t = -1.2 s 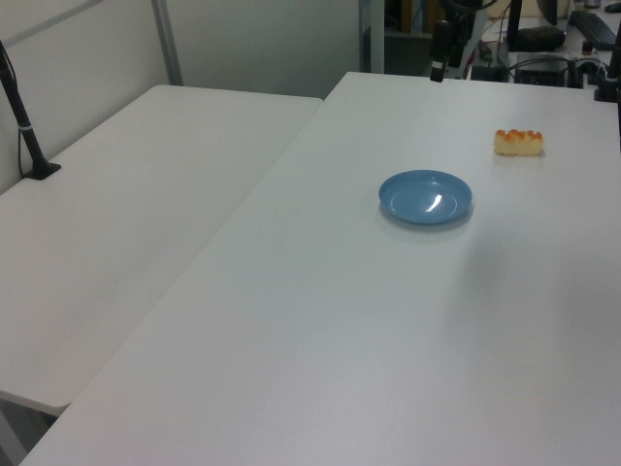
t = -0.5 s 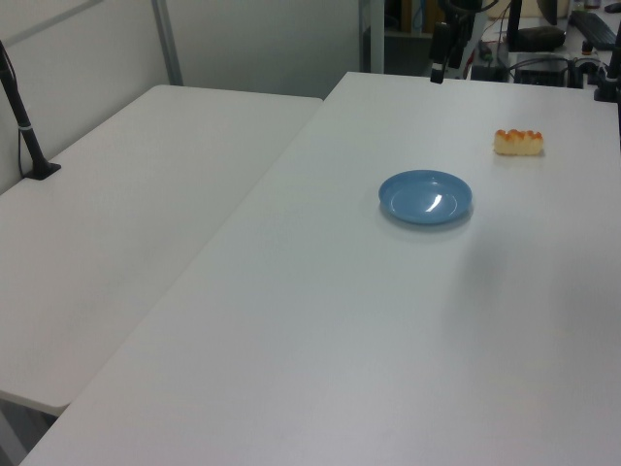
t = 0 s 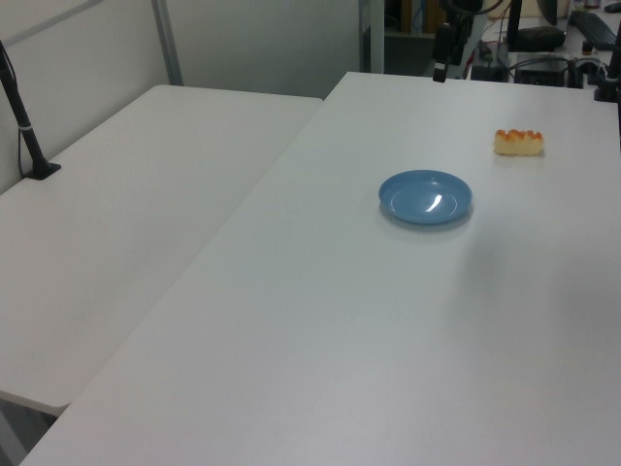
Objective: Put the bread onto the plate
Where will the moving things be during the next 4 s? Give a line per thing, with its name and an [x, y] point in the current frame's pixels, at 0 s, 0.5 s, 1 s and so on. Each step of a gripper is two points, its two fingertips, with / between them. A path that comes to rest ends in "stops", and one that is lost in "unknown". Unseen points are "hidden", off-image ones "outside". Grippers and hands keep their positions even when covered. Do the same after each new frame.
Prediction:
golden bread loaf: [518, 143] [518, 143] [518, 143] [518, 143] [518, 143] [511, 134] [470, 142] [435, 176] [425, 190]
gripper: [454, 66]/[440, 82] [478, 51]/[467, 71] [524, 46]/[520, 65] [530, 91]/[526, 110] [520, 128]/[518, 147] [508, 133]/[505, 144] [465, 127]/[460, 135] [431, 173]/[422, 183] [423, 181]/[407, 198]

